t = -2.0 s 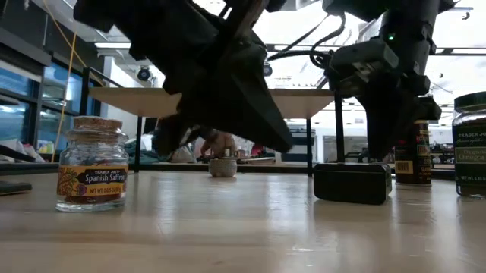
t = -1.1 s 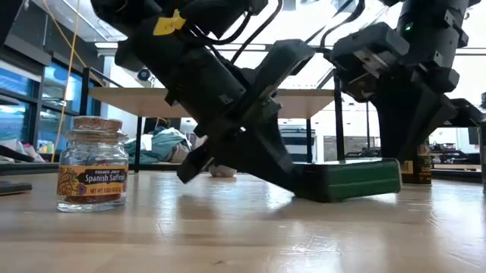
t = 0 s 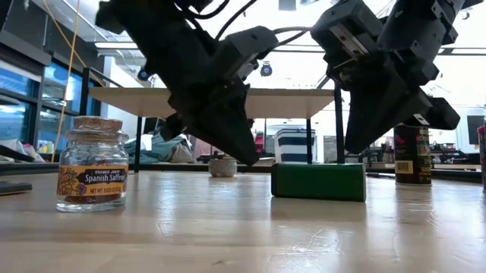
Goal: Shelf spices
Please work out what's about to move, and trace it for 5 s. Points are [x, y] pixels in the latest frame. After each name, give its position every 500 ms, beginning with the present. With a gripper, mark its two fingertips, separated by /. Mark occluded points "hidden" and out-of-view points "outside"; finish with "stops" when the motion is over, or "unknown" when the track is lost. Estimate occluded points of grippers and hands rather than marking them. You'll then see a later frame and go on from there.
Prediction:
green black pepper tin: [318, 182] [318, 182] [318, 182] [321, 182] [333, 169] [343, 153] [349, 153] stops
robot's left gripper: [255, 163]/[255, 163] [257, 166]/[257, 166] [256, 167]/[256, 167] [270, 188]/[270, 188] [303, 146]/[303, 146] [318, 99]/[318, 99] outside outside outside outside outside
robot's right gripper: [351, 153]/[351, 153] [377, 165]/[377, 165] [370, 184]/[370, 184] [369, 190]/[369, 190] [372, 202]/[372, 202] [352, 196]/[352, 196] [371, 143]/[371, 143] [350, 9]/[350, 9] [341, 10]/[341, 17] [340, 12]/[336, 31] [363, 33]/[349, 57]

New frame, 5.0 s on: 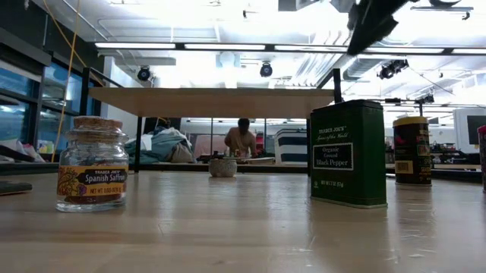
green black pepper tin: [349, 153] [335, 123] [321, 93] [305, 69] [278, 70] [251, 72] [251, 72] [261, 72] [281, 73] [292, 71] [292, 71]
robot's left gripper: outside outside outside outside outside [182, 2]/outside [234, 64]/[235, 64] [248, 83]/[248, 83] [269, 97]/[269, 97] [280, 85]/[280, 85] outside
robot's right gripper: [363, 33]/[349, 57] [311, 78]/[332, 91] [335, 139]/[363, 136] [307, 25]/[318, 32] [263, 25]/[286, 36] [270, 34]/[284, 41] outside outside outside outside outside

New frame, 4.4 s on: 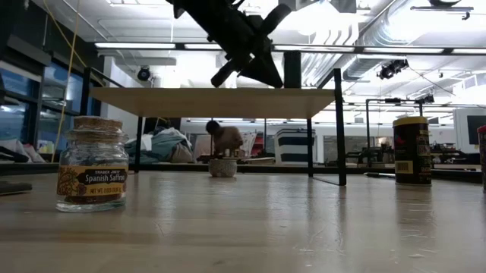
spice canister with yellow lid: [412, 151] [412, 151] [412, 151] [412, 151] [412, 151] [413, 151] [411, 139] [385, 87] [320, 61] [269, 40] [270, 41]
robot's left gripper: [280, 85]/[280, 85] [239, 29]/[239, 29] outside outside outside outside outside outside [173, 1]/[173, 1] outside outside
robot's right gripper: outside outside outside [394, 50]/[408, 53] [398, 109]/[425, 101] [395, 127]/[423, 127] [404, 141]/[425, 140] [373, 59]/[389, 61] outside [266, 27]/[278, 36] [268, 29]/[281, 38]

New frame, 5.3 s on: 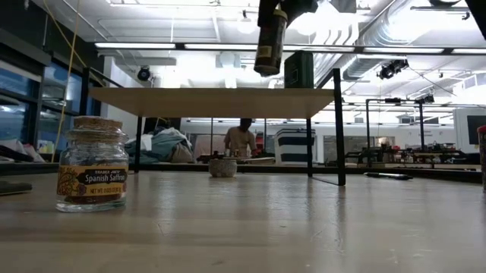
spice canister with yellow lid: [271, 42] [267, 52] [262, 62] [260, 64] [258, 64] [257, 65] [257, 65] [258, 65] [260, 66] [263, 67] [265, 67]
robot's left gripper: outside outside outside outside outside outside [228, 31]/[228, 31] [238, 56]/[238, 56] [247, 66]/[247, 66] [260, 81]/[260, 81] [245, 63]/[245, 63]
robot's right gripper: [261, 29]/[275, 38] [254, 55]/[268, 60] [251, 54]/[263, 60] [247, 50]/[258, 58] [247, 47]/[259, 54] outside/[258, 11] outside outside outside [353, 22]/[353, 22] [324, 56]/[324, 56]

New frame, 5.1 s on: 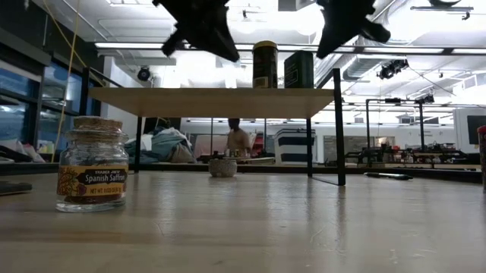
robot's left gripper: [238, 59]/[238, 59] [228, 60]/[228, 60] [193, 33]/[193, 33] [154, 12]/[154, 12] [156, 8]/[157, 5] [163, 23]/[167, 13] [163, 27]/[168, 17] stops
robot's right gripper: [319, 58]/[319, 58] [306, 68]/[306, 68] [357, 46]/[357, 46] [458, 40]/[458, 42] [481, 52]/[483, 63] outside outside outside stops

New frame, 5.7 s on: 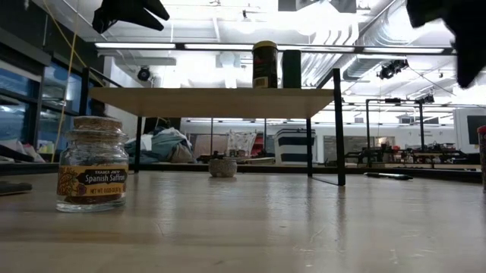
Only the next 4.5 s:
oregano jar with green lid: hidden hidden hidden hidden [351, 23] [269, 48] [235, 59] [223, 61] stops
robot's left gripper: [164, 27]/[169, 19] [163, 28]/[168, 18] [162, 30]/[166, 21] [164, 25]/[169, 15] [159, 0]/outside [157, 2]/outside [156, 3]/outside [156, 3]/outside [162, 19]/[164, 12] [203, 49]/[203, 49]
robot's right gripper: [461, 84]/[465, 91] outside outside outside outside [231, 34]/[241, 46] [231, 42]/[244, 57] [206, 27]/[222, 45] outside/[263, 3] outside

